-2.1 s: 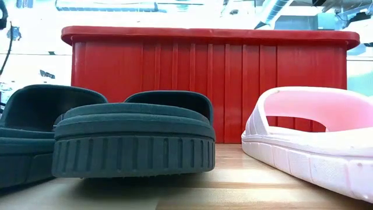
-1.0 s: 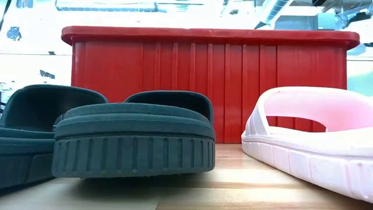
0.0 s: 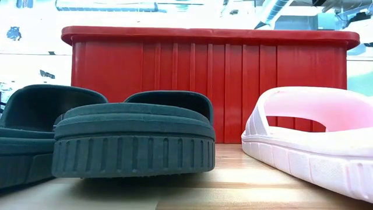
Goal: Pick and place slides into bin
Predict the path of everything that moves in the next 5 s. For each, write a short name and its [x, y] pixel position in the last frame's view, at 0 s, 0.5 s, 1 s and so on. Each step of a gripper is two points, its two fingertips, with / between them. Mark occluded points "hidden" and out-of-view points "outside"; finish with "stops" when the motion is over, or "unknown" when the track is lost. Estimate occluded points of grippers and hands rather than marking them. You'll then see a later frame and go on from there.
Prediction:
dark green slide sandal: [38, 136] [38, 136] [38, 136] [38, 136] [38, 136] [38, 136] [38, 136] [38, 136] [38, 136] [35, 142] [32, 106]
black robot gripper: outside outside [26, 5]/[36, 3] outside [32, 24]/[52, 27] [36, 41]/[63, 45] [39, 75]/[64, 73] [46, 97]/[68, 94] [59, 100]/[75, 99] [50, 119]/[60, 116] [32, 63]/[38, 59]

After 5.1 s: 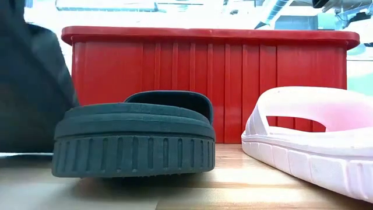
dark green slide sandal: [32, 96] [73, 8] hidden hidden hidden [173, 26] hidden hidden hidden hidden hidden
black robot gripper: [28, 48]/[33, 44] outside outside outside outside [175, 23]/[178, 23] [168, 55]/[171, 55] [164, 72]/[167, 72] [164, 88]/[167, 88] [164, 95]/[168, 95] [163, 95]/[170, 95]

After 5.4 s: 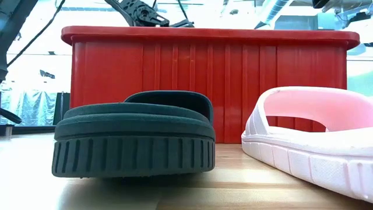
black robot gripper: [166, 92]/[173, 92] [167, 61]/[171, 60] [167, 30]/[169, 28] outside outside [163, 5]/[165, 2] [168, 32]/[171, 24] [169, 65]/[173, 54] [153, 95]/[158, 92] [150, 112]/[156, 108] [141, 107]/[148, 103]

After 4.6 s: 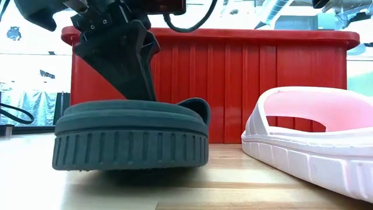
dark green slide sandal: [133, 135] [133, 135] [131, 134] [126, 132] [142, 131] [135, 89] hidden hidden [169, 5] [152, 21] [137, 28]
black robot gripper: [149, 113]/[154, 109] [139, 105]/[147, 101] [135, 106]/[143, 101] [143, 120]/[153, 114] [151, 119]/[159, 114] [161, 72]/[167, 69] outside outside outside [149, 15]/[152, 15] [140, 25]/[144, 25]

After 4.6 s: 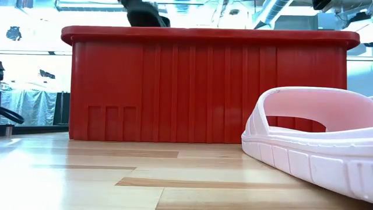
dark green slide sandal: [148, 25] [134, 29] [120, 33] hidden hidden hidden hidden hidden hidden hidden hidden
black robot gripper: [149, 15]/[152, 15] [138, 28]/[141, 28] [127, 41]/[131, 41] [121, 59]/[124, 59] [121, 74]/[124, 74] [121, 76]/[125, 76] [121, 76]/[125, 76] [120, 76]/[126, 76] [118, 77]/[125, 77] [116, 78]/[124, 78] outside

